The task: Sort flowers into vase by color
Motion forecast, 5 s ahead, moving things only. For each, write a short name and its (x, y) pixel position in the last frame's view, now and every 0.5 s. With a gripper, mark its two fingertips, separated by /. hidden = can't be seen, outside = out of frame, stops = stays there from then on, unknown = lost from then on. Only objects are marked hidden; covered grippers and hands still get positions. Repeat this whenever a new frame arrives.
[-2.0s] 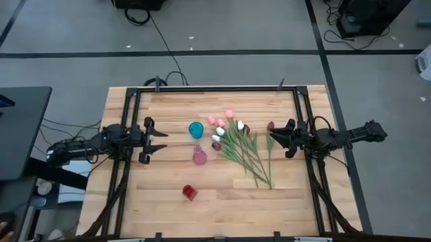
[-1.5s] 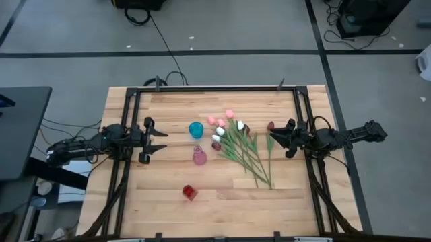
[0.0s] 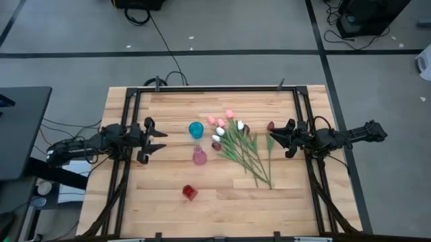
white tulip: (233, 147) (233, 147) (233, 147) (233, 147) (233, 147) (233, 147) (233, 147) (233, 147) (233, 146) (228, 136) (219, 119)
robot's left gripper: (168, 137)/(166, 146) (167, 135)/(165, 144) (172, 123)/(173, 129) (192, 117)/(195, 124) (216, 133)/(218, 142) (226, 143)/(227, 152) (234, 145)/(233, 154) (234, 146)/(231, 154) (230, 149)/(229, 151) (224, 131)/(223, 132) (211, 115)/(211, 116)
robot's right gripper: (270, 134)/(270, 130) (270, 134)/(270, 129) (273, 123)/(275, 120) (275, 122)/(276, 119) (270, 131)/(271, 126) (267, 136)/(269, 132) (267, 135)/(268, 131) (267, 131)/(270, 126) (267, 130)/(270, 125) stops

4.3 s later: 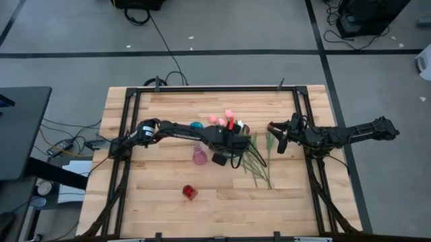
white tulip: (232, 143) (223, 126) (206, 107) (177, 98) (167, 95) (166, 96) (159, 98) (159, 100) (162, 104) (169, 106) (172, 107)
robot's left gripper: (229, 141)/(229, 142) (213, 121)/(213, 122) (203, 107)/(203, 108) (170, 99)/(170, 100) (171, 94)/(170, 95) (171, 97)/(170, 98) (161, 98)/(160, 98) (163, 99)/(162, 99) (165, 103)/(164, 103) (177, 107)/(176, 108) (180, 111)/(176, 112)

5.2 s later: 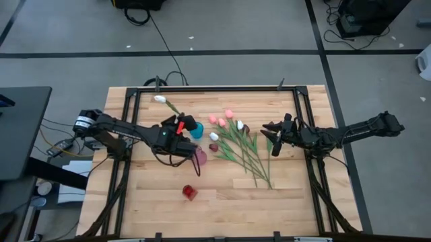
robot's left gripper: (184, 113)/(176, 115) (192, 119)/(183, 125) (190, 124)/(191, 136) (181, 125)/(185, 135) (174, 132)/(177, 139) (172, 129)/(176, 136) (175, 132)/(179, 139) (177, 131)/(182, 137) (179, 117)/(185, 124) stops
robot's right gripper: (261, 130)/(263, 125) (261, 130)/(263, 125) (261, 130)/(263, 125) (260, 133)/(261, 128) (259, 135)/(261, 129) (259, 135)/(261, 130) (259, 136)/(260, 130) (259, 137)/(260, 132) (259, 137)/(260, 132) (259, 136)/(261, 131) (254, 142)/(256, 138)

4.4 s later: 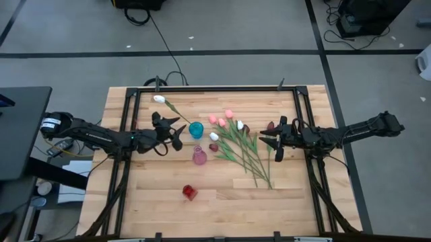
white tulip: (245, 143) (245, 143) (245, 143) (245, 143) (242, 143) (240, 143) (232, 135) (224, 118) (220, 120) (219, 122) (219, 123)
pink tulip: (239, 134) (239, 134) (239, 134) (239, 134) (235, 136) (231, 138) stops
robot's left gripper: (180, 118)/(186, 125) (177, 120)/(181, 126) (179, 121)/(184, 127) (180, 130)/(184, 135) (183, 138)/(186, 143) (185, 142)/(187, 148) (189, 135)/(191, 141) (204, 125)/(206, 131) (224, 127)/(225, 135) (227, 127)/(228, 134) (226, 130)/(226, 131)
robot's right gripper: (259, 138)/(260, 132) (253, 140)/(255, 135) (255, 148)/(258, 144) (245, 150)/(247, 145) (245, 151)/(246, 149) (245, 146)/(246, 146) (239, 139)/(239, 139) (230, 126)/(230, 126) (225, 127)/(225, 127) (224, 128)/(224, 128) (224, 132)/(224, 128)

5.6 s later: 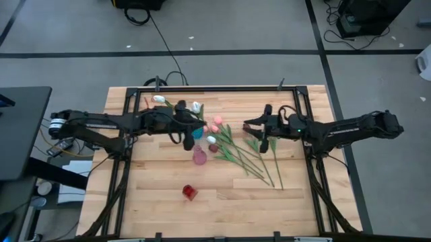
white tulip: (200, 116) (186, 110) (189, 111) (191, 116) (198, 124) stops
robot's left gripper: (206, 122)/(206, 122) (193, 116)/(193, 116) (194, 116)/(194, 117) (193, 118)/(195, 121) (185, 123)/(190, 132) (174, 132)/(178, 140) (177, 139)/(180, 147) (181, 140)/(185, 147) (183, 147)/(186, 155) (187, 149)/(189, 158) (197, 144)/(200, 154)
robot's right gripper: (243, 129)/(244, 122) (255, 125)/(256, 119) (255, 125)/(256, 119) (254, 125)/(255, 119) (254, 125)/(255, 121) (248, 130)/(249, 126) (241, 149)/(241, 145) (234, 158)/(235, 154) (238, 156)/(238, 156) (239, 146)/(239, 145) (230, 152)/(230, 152)

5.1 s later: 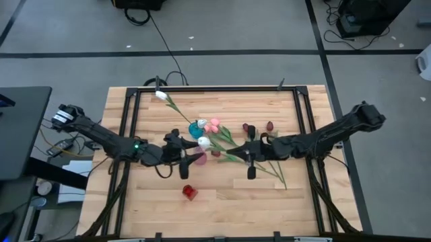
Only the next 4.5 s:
white tulip: (220, 149) (213, 144) (211, 148) (212, 146) (212, 145) (198, 139) (181, 133) (168, 122) (173, 116) (177, 115)
robot's left gripper: (201, 144)/(204, 153) (210, 147)/(212, 157) (212, 140)/(214, 150) (212, 140)/(215, 150) (217, 136)/(220, 146) (219, 143)/(219, 144) (193, 134)/(193, 135) (177, 120)/(178, 121) (181, 113)/(181, 114) (185, 113)/(186, 114)
robot's right gripper: (227, 152)/(227, 151) (220, 149)/(220, 148) (220, 151)/(220, 151) (220, 149)/(220, 149) (219, 147)/(219, 147) (221, 156)/(220, 151) (242, 148)/(242, 139) (247, 142)/(247, 134) (245, 134)/(245, 127) (245, 133)/(245, 125)

